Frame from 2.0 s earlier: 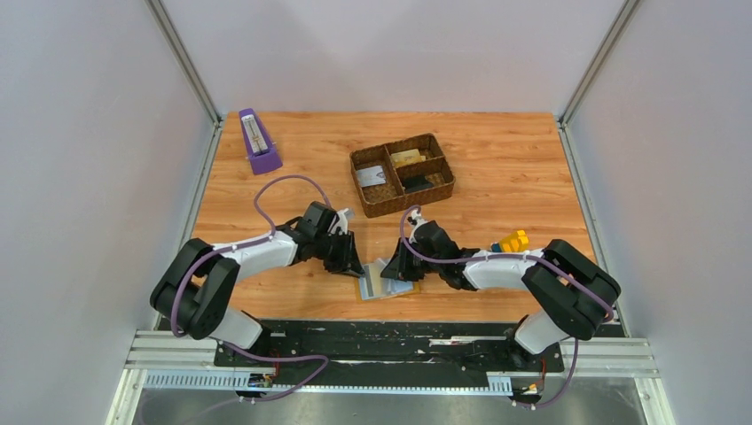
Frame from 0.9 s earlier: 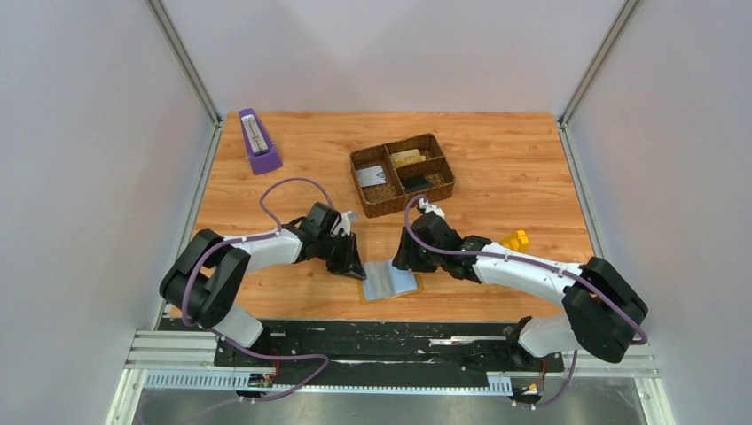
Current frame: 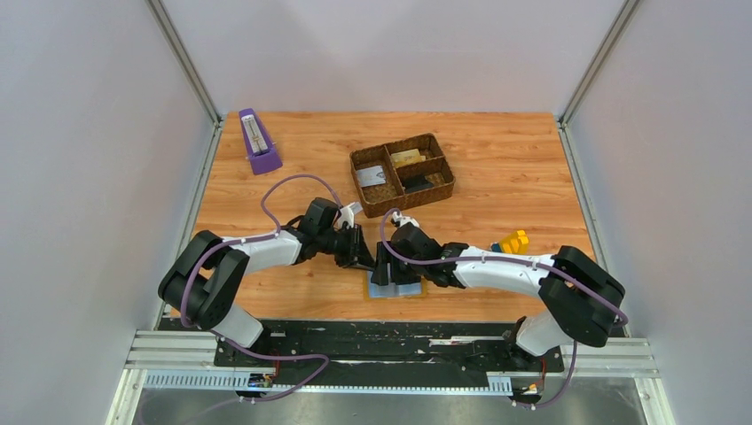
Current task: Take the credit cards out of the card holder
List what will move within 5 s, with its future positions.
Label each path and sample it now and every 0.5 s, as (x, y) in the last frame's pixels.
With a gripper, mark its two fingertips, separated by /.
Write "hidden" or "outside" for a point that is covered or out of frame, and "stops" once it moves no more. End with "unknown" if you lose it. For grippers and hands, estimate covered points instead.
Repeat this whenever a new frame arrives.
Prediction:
robot's left gripper: (376, 268)/(378, 267) (377, 267)/(380, 266) (351, 260)/(357, 259) (335, 256)/(345, 254) (340, 259)/(349, 257) (353, 267)/(360, 265) (361, 267)/(368, 266) (362, 266)/(370, 263) (365, 263)/(373, 260) stops

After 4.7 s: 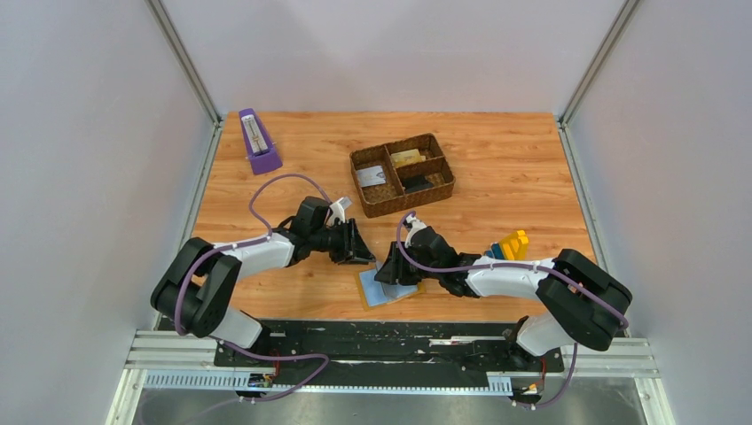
yellow card holder with blue sleeves: (390, 283) (390, 283) (390, 283) (391, 283) (393, 283) (394, 283) (398, 283) (406, 282) stops
robot's left gripper: (368, 261)/(375, 258) (368, 262)/(374, 259) (367, 261)/(373, 259) (369, 263)/(374, 261) (370, 264)/(375, 262) (371, 269)/(376, 267) (371, 271)/(374, 270) (369, 274)/(370, 274) (377, 267)/(380, 266) (383, 268)/(387, 267) (388, 272)/(393, 271)
robot's right gripper: (376, 278)/(385, 278) (376, 278)/(385, 278) (376, 278)/(385, 278) (376, 278)/(385, 278) (376, 279)/(387, 279) (379, 277)/(389, 277) (386, 274)/(396, 274) (402, 271)/(411, 272) (415, 272)/(424, 273) stops

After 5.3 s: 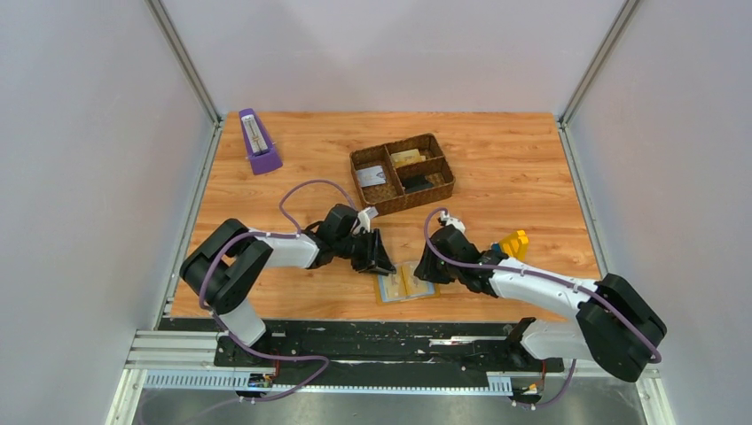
gold credit card: (416, 279) (412, 279) (409, 279) (400, 281) (393, 276) (388, 260) (385, 264) (384, 274) (384, 277) (385, 267) (385, 235)
robot's left gripper: (389, 272)/(396, 271) (395, 270)/(402, 268) (400, 272)/(400, 272) (395, 273)/(395, 273) (378, 264)/(378, 264) (375, 250)/(375, 250) (377, 250)/(377, 250) (369, 247)/(379, 249) (377, 265)/(380, 267) (380, 254)/(380, 254) (375, 220)/(375, 220)
robot's right gripper: (416, 273)/(423, 274) (412, 277)/(418, 278) (412, 277)/(418, 278) (412, 278)/(418, 279) (408, 270)/(416, 271) (391, 260)/(404, 258) (391, 262)/(393, 261) (390, 273)/(391, 273) (389, 280)/(389, 280) (388, 262)/(397, 259) (396, 229)/(408, 234)

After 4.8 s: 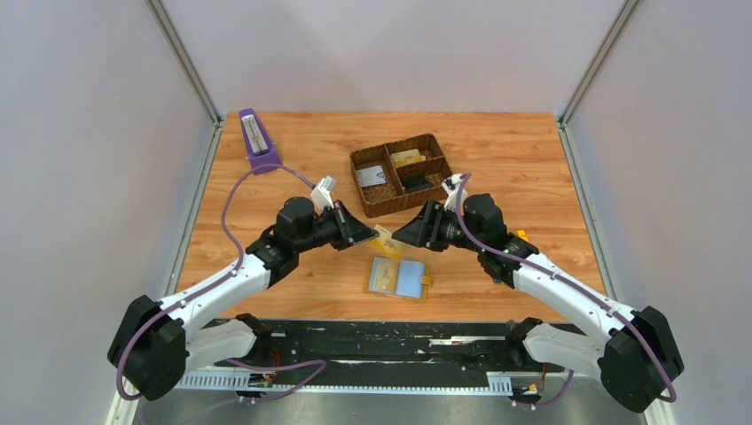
gold credit card: (387, 242) (383, 221) (383, 215) (400, 192) (412, 155) (410, 146) (406, 147) (403, 151) stops
robot's left gripper: (377, 231)/(377, 231) (368, 210)/(368, 210) (368, 207)/(368, 207) (361, 217)/(373, 207) (338, 226)/(362, 223) (313, 221)/(343, 225) stops
robot's right gripper: (393, 235)/(406, 238) (396, 224)/(404, 229) (395, 221)/(396, 221) (413, 207)/(414, 207) (426, 152)/(427, 152) (425, 145)/(425, 145) (419, 145)/(420, 146) (416, 153)/(416, 154) (413, 155)/(414, 156) (413, 152)/(416, 154) (415, 147)/(423, 150)

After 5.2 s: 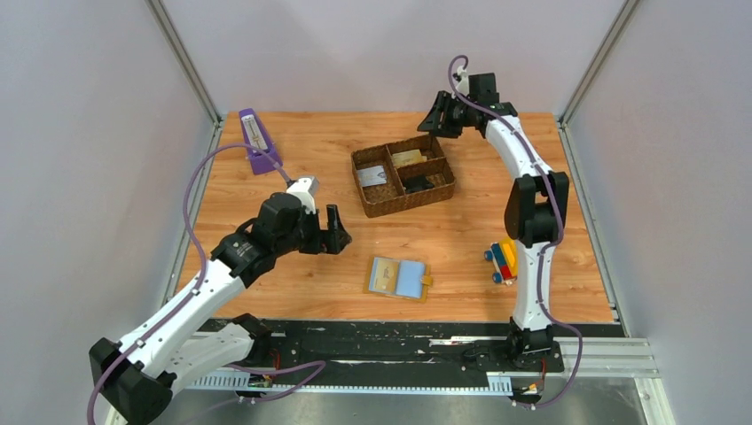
robot's left gripper: (320, 236)/(350, 238) (331, 257)/(358, 258) (345, 267)/(365, 267) (354, 272)/(368, 269) (360, 272)/(371, 270) (364, 275)/(375, 272) (378, 274)/(379, 274) (379, 279)/(379, 279) stops
robot's right gripper: (420, 129)/(431, 133) (405, 183)/(418, 188) (388, 254)/(398, 257) (380, 271)/(387, 273) (385, 281)/(392, 283) (390, 281)/(397, 282) (392, 279)/(400, 280) (394, 278)/(401, 279) (395, 278)/(404, 279) stops

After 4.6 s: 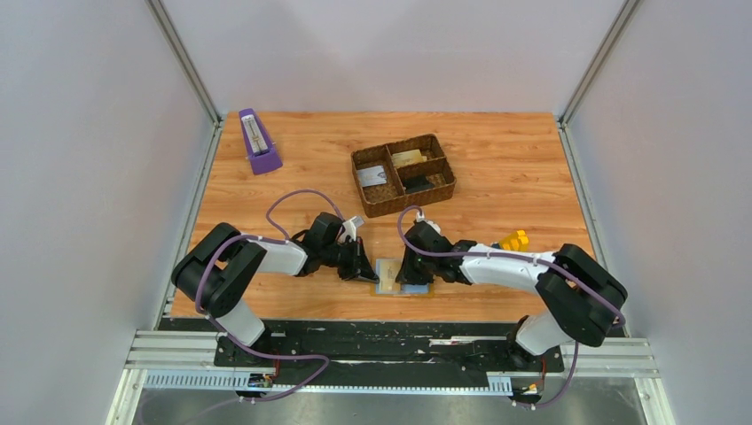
gold credit card: (391, 276) (394, 276) (394, 275) (396, 273) (399, 271) (404, 268) (405, 261) (401, 248) (400, 247) (398, 258) (396, 267)
robot's left gripper: (378, 280)/(378, 280) (378, 280)/(378, 280) (378, 280)/(378, 280) (378, 280)/(378, 280) (378, 280)/(378, 280) (374, 280)/(374, 280) (378, 263)/(389, 260) (389, 254)/(395, 251) (395, 252)/(395, 252) (391, 266)/(391, 266) (387, 275)/(387, 275)
robot's right gripper: (397, 280)/(399, 281) (401, 278)/(402, 278) (397, 278)/(398, 278) (399, 275)/(400, 275) (403, 272)/(404, 272) (411, 273)/(412, 273) (411, 260)/(412, 260) (409, 251)/(410, 251) (409, 253)/(410, 254) (414, 242)/(421, 241) (410, 258)/(414, 256)

